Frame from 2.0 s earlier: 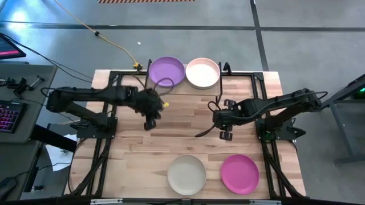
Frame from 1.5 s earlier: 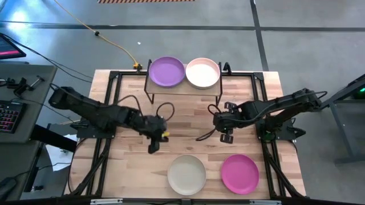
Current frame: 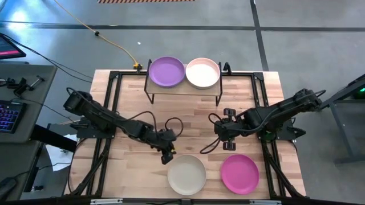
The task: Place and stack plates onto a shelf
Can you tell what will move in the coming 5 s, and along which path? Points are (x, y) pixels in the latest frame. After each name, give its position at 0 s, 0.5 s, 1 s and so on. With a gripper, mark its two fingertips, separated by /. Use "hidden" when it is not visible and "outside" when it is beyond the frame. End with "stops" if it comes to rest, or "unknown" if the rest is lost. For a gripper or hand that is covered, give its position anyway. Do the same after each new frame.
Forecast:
light grey plate: (186, 175) (186, 175) (186, 175) (186, 174) (182, 176) (181, 169) (179, 136) (175, 95) (169, 71) (167, 66) (166, 66)
robot's left gripper: (175, 151)/(176, 154) (176, 157)/(176, 160) (175, 158)/(176, 161) (174, 159)/(175, 162) (175, 160)/(175, 161) (176, 156)/(176, 156) (172, 120)/(172, 120) (162, 83)/(162, 83) (152, 61)/(152, 61) stops
robot's right gripper: (220, 134)/(220, 129) (220, 135)/(220, 130) (220, 135)/(220, 130) (220, 135)/(220, 130) (220, 135)/(220, 130) (218, 131)/(218, 126) (215, 119)/(215, 113) (211, 113)/(212, 108) (210, 110)/(212, 106) stops

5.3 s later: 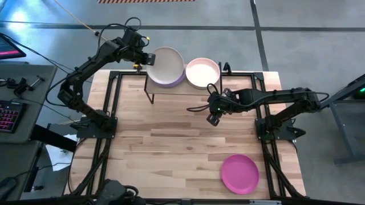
light grey plate: (165, 65) (167, 68) (168, 69) (167, 70) (167, 71) stops
robot's left gripper: (149, 61)/(149, 61) (152, 63)/(152, 63) (150, 65)/(151, 65) (151, 65)/(153, 66) (151, 65)/(153, 66) (149, 65)/(151, 66) (144, 70)/(146, 70) (144, 70)/(147, 71) (147, 72)/(149, 73) (144, 70)/(147, 71) (144, 75)/(146, 77)
robot's right gripper: (210, 109)/(212, 105) (210, 109)/(212, 105) (210, 109)/(212, 105) (210, 110)/(213, 106) (211, 110)/(213, 106) (211, 110)/(213, 106) (211, 110)/(213, 106) (211, 110)/(213, 106) (211, 110)/(213, 106) (214, 113)/(217, 109) (224, 130)/(224, 125)

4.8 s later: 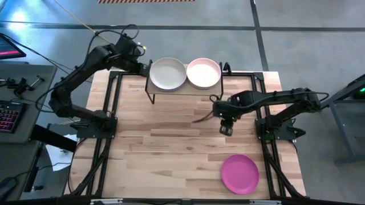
magenta plate: (240, 174) (240, 174) (240, 174) (240, 174) (240, 174) (240, 174) (240, 174) (241, 175) (240, 175) (233, 179) (220, 164)
robot's left gripper: (143, 71)/(145, 72) (148, 84)/(150, 86) (152, 96)/(153, 98) (152, 97)/(153, 99) (152, 97)/(153, 99) (152, 98)/(153, 100) (153, 101)/(154, 103) stops
robot's right gripper: (222, 123)/(223, 119) (227, 138)/(227, 133) (230, 150)/(229, 145) (229, 155)/(227, 150) (228, 160)/(227, 155) (228, 163)/(227, 158) (229, 162)/(228, 157) (231, 162)/(229, 157) (230, 159)/(230, 158) (229, 158)/(229, 158) (222, 147)/(222, 147)

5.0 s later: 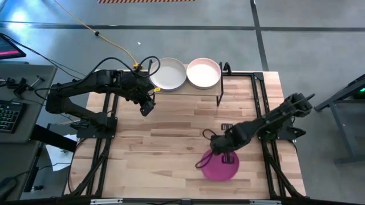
magenta plate: (220, 164) (217, 157) (213, 151) (209, 146) (206, 141) (203, 136) stops
robot's left gripper: (154, 102)/(155, 104) (154, 102)/(155, 104) (153, 101)/(155, 104) (154, 101)/(154, 104) (152, 110)/(153, 114) (165, 111)/(166, 114) (172, 114)/(173, 117) (172, 115)/(173, 119) (172, 117)/(173, 120) (172, 117)/(173, 120) (170, 120)/(171, 123)
robot's right gripper: (222, 147)/(222, 147) (220, 140)/(220, 140) (216, 135)/(216, 135) (215, 129)/(215, 129) (213, 128)/(213, 128) (206, 121)/(206, 121) (205, 121)/(205, 121) (208, 128)/(208, 128) (214, 132)/(217, 128) stops

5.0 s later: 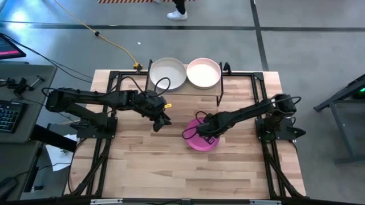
magenta plate: (202, 134) (202, 134) (202, 134) (202, 135) (202, 137) (202, 137) (201, 131) (196, 127) (192, 124) (190, 123) (189, 123)
robot's left gripper: (170, 120)/(171, 123) (169, 120)/(170, 124) (169, 119)/(170, 123) (169, 119)/(170, 123) (169, 119)/(170, 123) (169, 119)/(170, 123) (170, 119)/(171, 122) (170, 117)/(172, 120) (174, 115)/(177, 118) (175, 115)/(177, 117) (175, 114)/(175, 114)
robot's right gripper: (216, 131)/(219, 128) (220, 130)/(223, 128) (217, 132)/(221, 130) (215, 132)/(218, 130) (216, 131)/(217, 131) (216, 128)/(216, 128) (215, 122)/(215, 122) (210, 118)/(210, 118) (208, 116)/(208, 116) stops

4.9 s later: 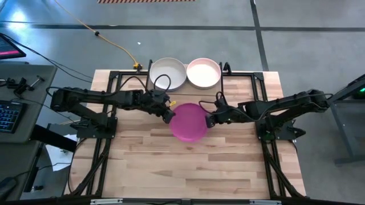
magenta plate: (189, 122) (189, 123) (187, 118) (178, 92) (169, 65) (168, 69) (168, 71) (168, 72) stops
robot's left gripper: (175, 114)/(175, 115) (174, 114)/(174, 115) (174, 113)/(174, 113) (168, 94)/(168, 94) (152, 63)/(153, 63) (153, 66)/(153, 66) (152, 67)/(152, 67) (151, 68)/(152, 68) (152, 69)/(154, 69) (153, 68)/(155, 68) (149, 73)/(152, 73)
robot's right gripper: (205, 116)/(205, 116) (204, 116)/(204, 116) (202, 114)/(204, 112) (211, 102)/(214, 100) (212, 104)/(215, 102) stops

